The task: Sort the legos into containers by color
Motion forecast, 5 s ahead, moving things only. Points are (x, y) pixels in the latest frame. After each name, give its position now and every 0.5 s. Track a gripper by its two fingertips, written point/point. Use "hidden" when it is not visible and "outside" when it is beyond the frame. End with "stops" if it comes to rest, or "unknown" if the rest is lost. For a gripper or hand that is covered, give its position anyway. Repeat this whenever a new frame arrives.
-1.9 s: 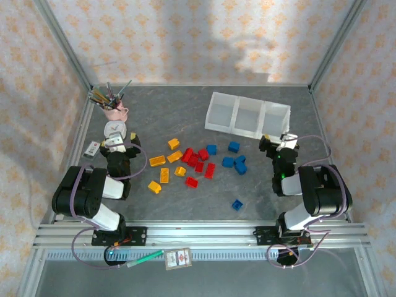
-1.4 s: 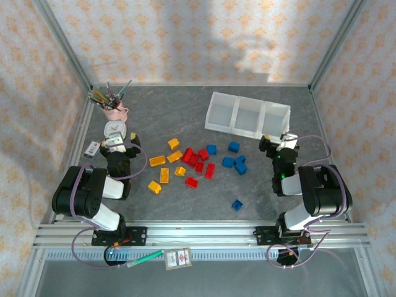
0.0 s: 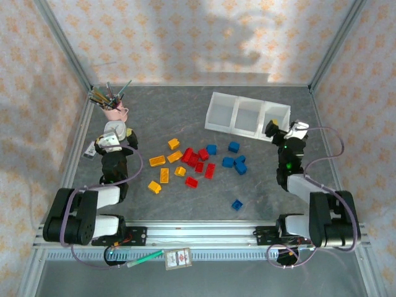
robot's left gripper: (104, 135)/(127, 129) (103, 135)/(120, 124) (132, 141)/(148, 132) (164, 152)/(181, 146) (166, 153)/(183, 147) (164, 150)/(181, 145) (163, 149)/(181, 144) (165, 139)/(183, 135) (159, 128)/(177, 121) (163, 123)/(181, 117) (165, 121)/(183, 116)
robot's right gripper: (275, 121)/(296, 128) (276, 122)/(292, 136) (257, 137)/(275, 148) (237, 157)/(255, 163) (229, 164)/(243, 166) (231, 168)/(242, 169) (234, 168)/(240, 168) (231, 146)/(237, 146) (214, 120)/(220, 120) (216, 108)/(225, 109) (221, 112)/(234, 114)

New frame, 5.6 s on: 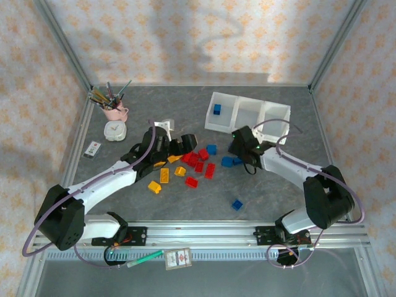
blue lego brick: (239, 160) hidden hidden hidden hidden hidden (215, 118) stops
robot's left gripper: (177, 141)/(194, 138) (180, 143)/(198, 140) (181, 142)/(198, 139) (180, 143)/(198, 139) (180, 137)/(198, 134) (168, 125)/(187, 120) (169, 124)/(187, 118) (168, 128)/(186, 123) (172, 148)/(189, 143) stops
robot's right gripper: (236, 147)/(251, 155) (235, 152)/(249, 161) (240, 158)/(249, 163) (241, 159)/(245, 161) (235, 137)/(239, 139) (224, 112)/(228, 113) (222, 107)/(231, 109) (225, 120)/(237, 123) (221, 149)/(237, 152) (219, 156)/(234, 159) (223, 159)/(232, 160)

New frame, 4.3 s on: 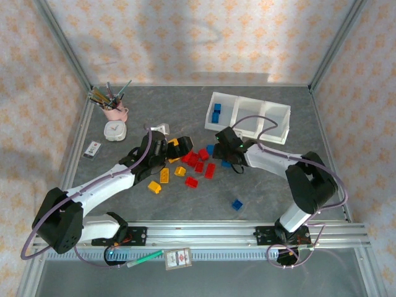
blue lego brick: (227, 161) (227, 161) hidden hidden hidden hidden (228, 113) (228, 113) (228, 113) hidden hidden
robot's left gripper: (172, 147)/(190, 141) (172, 147)/(190, 141) (173, 147)/(190, 141) (170, 137)/(187, 131) (166, 128)/(184, 122) (167, 127)/(185, 120) (168, 135)/(185, 129) (174, 141)/(191, 135) (176, 141)/(193, 135) (176, 141)/(193, 135) (172, 130)/(188, 123)
robot's right gripper: (218, 153)/(234, 156) (222, 158)/(234, 160) (224, 158)/(232, 160) (219, 130)/(228, 132) (220, 110)/(228, 111) (221, 109)/(234, 111) (228, 134)/(244, 138) (226, 143)/(242, 147) (229, 144)/(239, 147) (229, 142)/(237, 144) (217, 112)/(225, 114)

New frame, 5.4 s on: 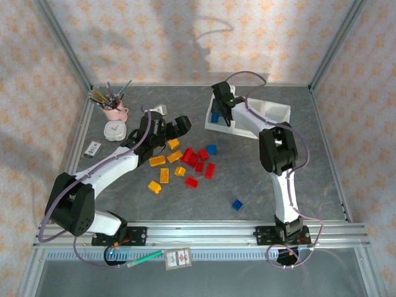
blue lego brick: (212, 149) (212, 149) (212, 149) (212, 150) (213, 151) (216, 152) (219, 153) hidden (222, 114) hidden hidden
robot's left gripper: (171, 128)/(188, 121) (170, 127)/(187, 120) (166, 144)/(182, 136) (164, 148)/(180, 140) (165, 148)/(180, 140) (165, 149)/(181, 141) (165, 147)/(181, 139) (170, 134)/(186, 126) (173, 130)/(189, 122) (173, 128)/(189, 120) (175, 138)/(192, 132)
robot's right gripper: (217, 107)/(228, 108) (218, 116)/(232, 118) (213, 139)/(229, 142) (206, 145)/(222, 147) (207, 144)/(220, 147) (216, 147)/(224, 150) (217, 142)/(224, 143) (221, 108)/(228, 110) (217, 102)/(227, 104) (218, 107)/(231, 110) (221, 131)/(236, 135)

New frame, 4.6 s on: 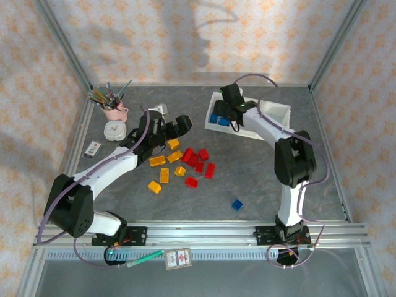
blue lego brick: (237, 205) (237, 205) (237, 205) (237, 205) (236, 205) (233, 203) hidden hidden (215, 114) stops
robot's left gripper: (172, 128)/(189, 121) (175, 142)/(191, 136) (173, 157)/(190, 152) (176, 163)/(192, 157) (176, 165)/(192, 159) (175, 165)/(192, 159) (173, 161)/(191, 155) (169, 143)/(187, 136) (173, 135)/(190, 128) (172, 132)/(189, 125) (166, 145)/(182, 139)
robot's right gripper: (219, 109)/(232, 112) (221, 138)/(236, 141) (223, 169)/(240, 173) (228, 192)/(245, 198) (231, 199)/(243, 203) (233, 199)/(240, 201) (222, 173)/(230, 175) (219, 121)/(227, 122) (216, 104)/(226, 106) (216, 107)/(230, 109) (208, 138)/(225, 138)

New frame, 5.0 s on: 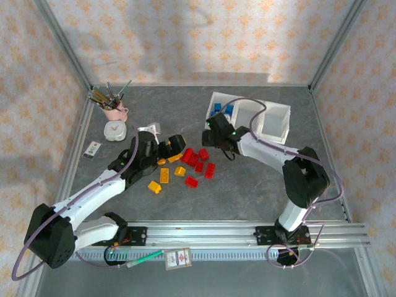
long red lego brick: (210, 171) (210, 171) (210, 171) (211, 171) (211, 171) (224, 152) (237, 132) (244, 121) hidden (241, 118) (241, 118)
robot's left gripper: (165, 145)/(182, 139) (161, 155)/(177, 148) (160, 156)/(177, 148) (160, 156)/(177, 149) (162, 157)/(178, 149) (172, 154)/(189, 147) (182, 143)/(198, 136) (185, 139)/(202, 133) (174, 138)/(190, 131) (160, 150)/(177, 142) (156, 152)/(173, 143)
robot's right gripper: (208, 138)/(225, 139) (204, 164)/(223, 166) (205, 169)/(221, 171) (210, 172)/(220, 173) (212, 171)/(218, 172) (232, 141)/(237, 143) (247, 118)/(253, 120) (244, 113)/(254, 116) (225, 129)/(238, 132) (199, 151)/(215, 152) (197, 157)/(213, 159)

